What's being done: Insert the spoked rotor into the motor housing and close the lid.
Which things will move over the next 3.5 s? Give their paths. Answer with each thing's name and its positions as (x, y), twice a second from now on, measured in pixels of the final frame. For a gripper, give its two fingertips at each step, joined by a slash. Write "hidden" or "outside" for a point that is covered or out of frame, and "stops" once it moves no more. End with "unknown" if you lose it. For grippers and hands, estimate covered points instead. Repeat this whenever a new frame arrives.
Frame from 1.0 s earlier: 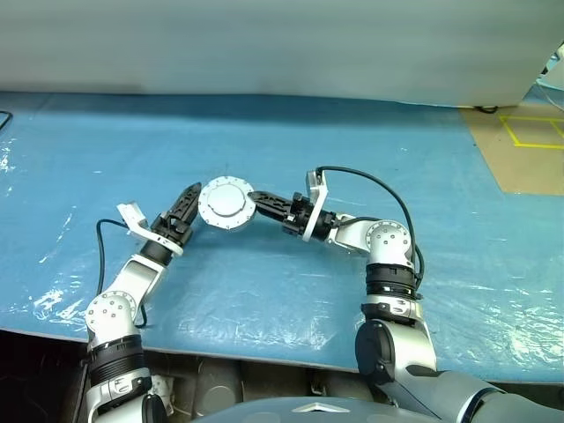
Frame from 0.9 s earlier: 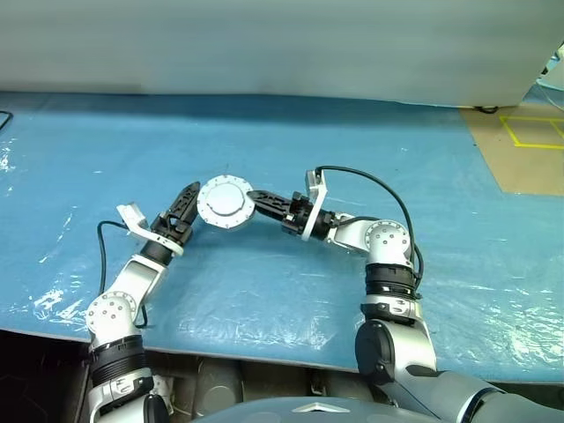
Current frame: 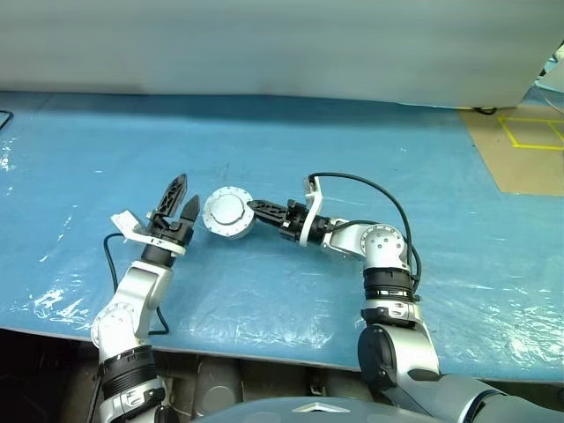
round silver motor lid: (229, 212) (227, 211) (227, 208) (220, 214) (222, 211) (202, 205) (171, 203) (148, 204)
left gripper: (185, 174)/(197, 195) (185, 191)/(195, 211) (201, 196)/(211, 215) (231, 203)/(228, 219) (233, 199)/(230, 214) (210, 192)/(210, 205) (179, 189)/(180, 202) (156, 191)/(159, 203)
right gripper: (247, 203)/(249, 211) (246, 202)/(248, 211) (246, 199)/(248, 208) (241, 204)/(244, 212) (242, 201)/(245, 209) (242, 186)/(246, 197) (239, 178)/(244, 189) (235, 177)/(241, 188)

